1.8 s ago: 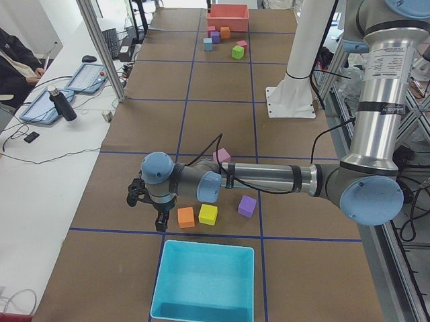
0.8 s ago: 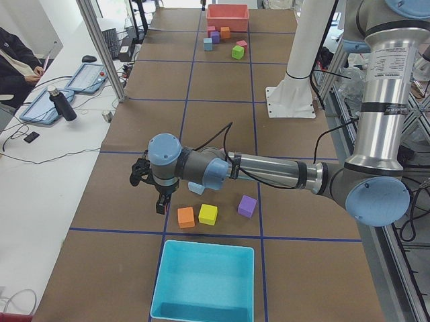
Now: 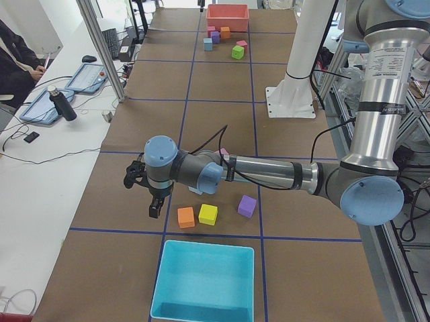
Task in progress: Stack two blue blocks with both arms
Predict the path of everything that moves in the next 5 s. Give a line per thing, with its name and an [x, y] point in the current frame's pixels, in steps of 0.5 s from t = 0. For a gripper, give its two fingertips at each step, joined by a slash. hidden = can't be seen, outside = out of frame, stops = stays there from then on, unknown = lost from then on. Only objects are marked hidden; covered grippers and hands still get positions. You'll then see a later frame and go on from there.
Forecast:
light blue block: [208, 44] [208, 44] [208, 44] [208, 44] [208, 44] [208, 44] [208, 45] [208, 45] [205, 47] [199, 49] [204, 66]
robot's right gripper: [201, 12]/[198, 6] [202, 14]/[200, 8] [201, 15]/[200, 9] [202, 29]/[201, 23] [206, 39]/[205, 32] [208, 43]/[206, 35] [208, 44]/[206, 37] [209, 47]/[207, 40] [207, 44]/[206, 40] [200, 45]/[199, 42] [204, 68]/[204, 64]

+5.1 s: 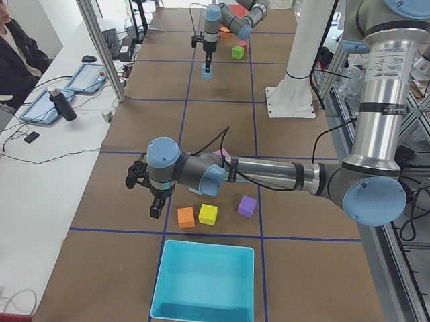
light blue block: [206, 71] [210, 79] [214, 87] [215, 91] [213, 93] [211, 94] [211, 95] stops
robot's left gripper: [158, 214]/[167, 192] [158, 214]/[167, 192] [158, 214]/[167, 192] [158, 214]/[167, 192] [158, 214]/[167, 192] [158, 214]/[167, 192] [158, 214]/[167, 192] [158, 214]/[167, 192] [158, 214]/[167, 192] [153, 205]/[163, 184] [157, 180]/[167, 162]
robot's right gripper: [207, 73]/[208, 69] [217, 88]/[218, 83] [217, 92]/[218, 86] [214, 94]/[214, 88] [211, 94]/[211, 88] [211, 96]/[211, 90] [211, 97]/[212, 91] [212, 99]/[212, 93] [211, 97]/[212, 87] [202, 74]/[202, 66] [195, 39]/[194, 31]

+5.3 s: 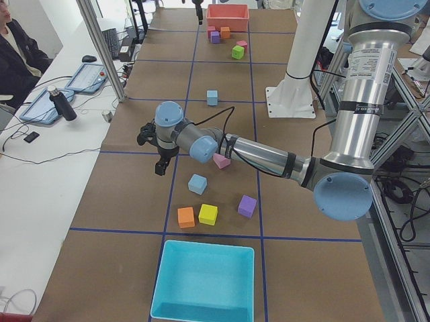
light blue block: [198, 184] [198, 184] [198, 184] [198, 184] [198, 184] [198, 183] [200, 179] [199, 152] [199, 126] [210, 104] [217, 89]
robot's left gripper: [163, 173]/[173, 156] [171, 175]/[182, 159] [183, 180]/[195, 166] [189, 186]/[200, 172] [191, 187]/[202, 173] [191, 190]/[201, 176] [195, 185]/[201, 176] [195, 168]/[200, 160] [198, 127]/[200, 119] [217, 99]/[216, 93] [215, 93]/[215, 87]
robot's right gripper: [201, 24]/[198, 16] [214, 5]/outside [220, 4]/outside stops

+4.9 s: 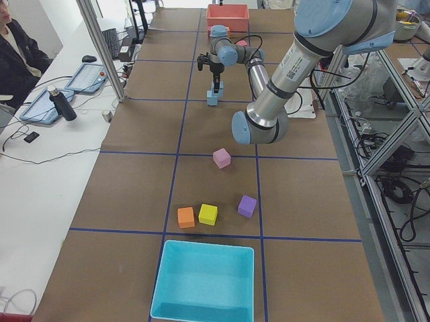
robot's left gripper: [216, 93]/[216, 88] [213, 92]/[214, 86] [212, 93]/[213, 87] [213, 93]/[213, 87] [212, 93]/[212, 87] [211, 93]/[212, 87] [211, 94]/[212, 87] [211, 92]/[212, 82] [207, 85]/[208, 74] [184, 111]/[191, 99] [148, 166]/[161, 150]

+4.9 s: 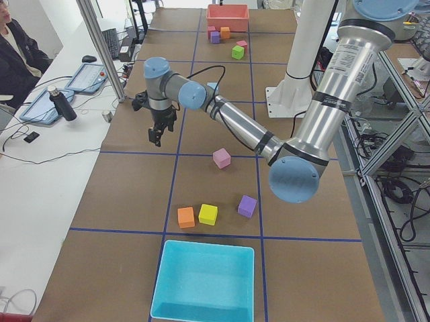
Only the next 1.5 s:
robot's left gripper: [159, 146]/[170, 132] [137, 217]/[153, 196] [150, 246]/[162, 221] [152, 249]/[161, 223]

